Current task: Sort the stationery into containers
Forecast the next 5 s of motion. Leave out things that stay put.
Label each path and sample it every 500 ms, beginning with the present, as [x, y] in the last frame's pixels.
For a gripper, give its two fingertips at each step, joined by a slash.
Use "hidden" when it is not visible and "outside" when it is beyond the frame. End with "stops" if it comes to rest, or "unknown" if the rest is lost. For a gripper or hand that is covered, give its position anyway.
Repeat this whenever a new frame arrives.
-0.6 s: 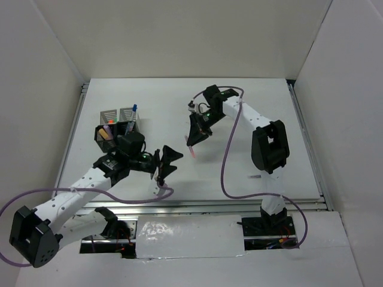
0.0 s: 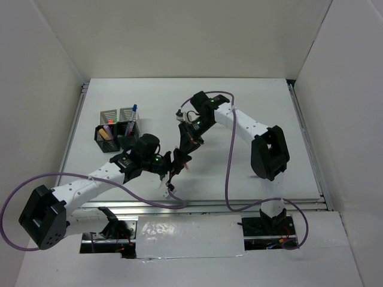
pink pen: [182, 158] [180, 156] [158, 141] [123, 117] [123, 122] [123, 133] hidden hidden hidden hidden hidden
grey-purple pen: [261, 176] [261, 176] [261, 176] [261, 176] [261, 176] [261, 176] [261, 176] [261, 176] [261, 176] [259, 176] [240, 159]
robot's left gripper: [191, 159]/[185, 167] [193, 165]/[191, 166] [168, 124]/[169, 127] [125, 108]/[127, 109] [125, 107]/[127, 108] [121, 107]/[130, 111] [130, 109]/[140, 118] [133, 112]/[143, 122] [132, 112]/[143, 121] [132, 112]/[143, 121] [114, 108]/[130, 114]
robot's right gripper: [180, 156]/[180, 156] [181, 154]/[183, 155] [231, 113]/[245, 116] [239, 121]/[256, 119] [241, 128]/[257, 122] [259, 145]/[265, 139] [270, 165]/[271, 160] [256, 177]/[257, 170] [252, 181]/[252, 173] [251, 181]/[251, 177] [236, 163]/[236, 163]

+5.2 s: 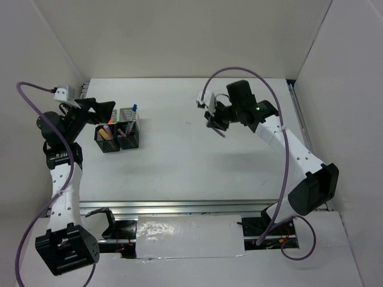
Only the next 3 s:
grey-purple pen: [216, 130] [147, 114] [122, 118] [120, 122] [122, 127] [125, 131] [125, 132]
robot's left gripper: [95, 98]/[113, 101] [73, 109]/[91, 104] [69, 109]/[85, 104] [70, 113]/[85, 109] [70, 115]/[85, 111] [72, 108]/[89, 105] [124, 109]/[140, 113]
robot's right gripper: [207, 124]/[207, 124] [132, 99]/[133, 98] [114, 108]/[115, 108] [115, 112]/[115, 111] [114, 119]/[117, 115] [116, 121]/[124, 111] [228, 76]/[245, 71]

